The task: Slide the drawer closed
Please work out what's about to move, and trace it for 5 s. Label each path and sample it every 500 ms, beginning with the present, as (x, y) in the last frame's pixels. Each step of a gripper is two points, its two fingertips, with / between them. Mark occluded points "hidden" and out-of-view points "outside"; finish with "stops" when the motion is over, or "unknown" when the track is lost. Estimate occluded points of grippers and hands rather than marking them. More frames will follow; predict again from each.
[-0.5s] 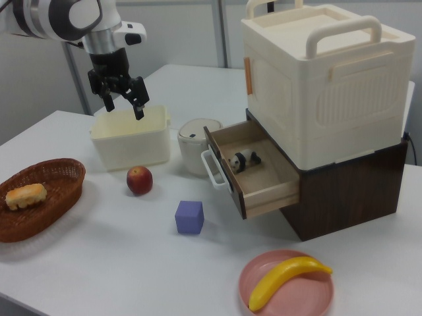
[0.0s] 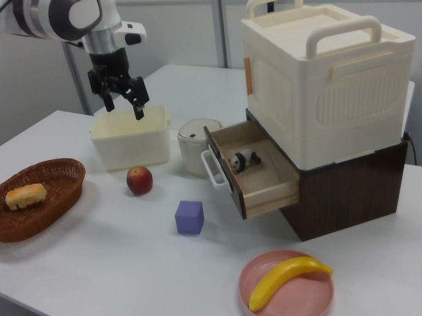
wooden drawer with white handle: (256, 165) (256, 165) (256, 165) (256, 165) (256, 165) (256, 165) (256, 165) (257, 164) (261, 163) (266, 162) (279, 158)
toy panda: (245, 160) (245, 160) (245, 160) (245, 160) (245, 160) (245, 160) (245, 160) (246, 160) (250, 158) (254, 157) (266, 154)
robot gripper: (111, 109)/(140, 118) (117, 115)/(134, 120) (124, 122)/(129, 123) (140, 133)/(144, 134) (155, 144)/(158, 146) (171, 155)/(173, 157) (183, 161)/(185, 163) (194, 165)/(196, 167) (200, 163)/(202, 165) (207, 162)/(209, 164) (222, 162)/(223, 164)

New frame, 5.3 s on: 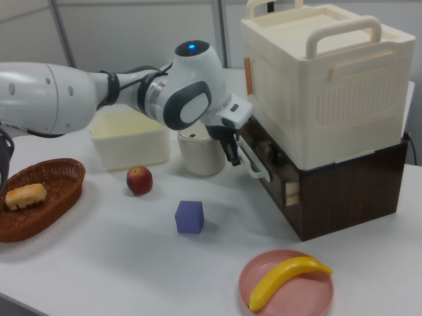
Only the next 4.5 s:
wooden drawer with white handle: (291, 155) (298, 153) (304, 151) stops
robot gripper: (235, 162)/(237, 165) (242, 160)/(244, 163) (250, 158)/(252, 161) (241, 157)/(243, 160) (225, 155)/(228, 157) (177, 136)/(185, 139) (135, 118)/(148, 123) (123, 104)/(152, 112) (117, 106)/(148, 115) (113, 110)/(143, 120)

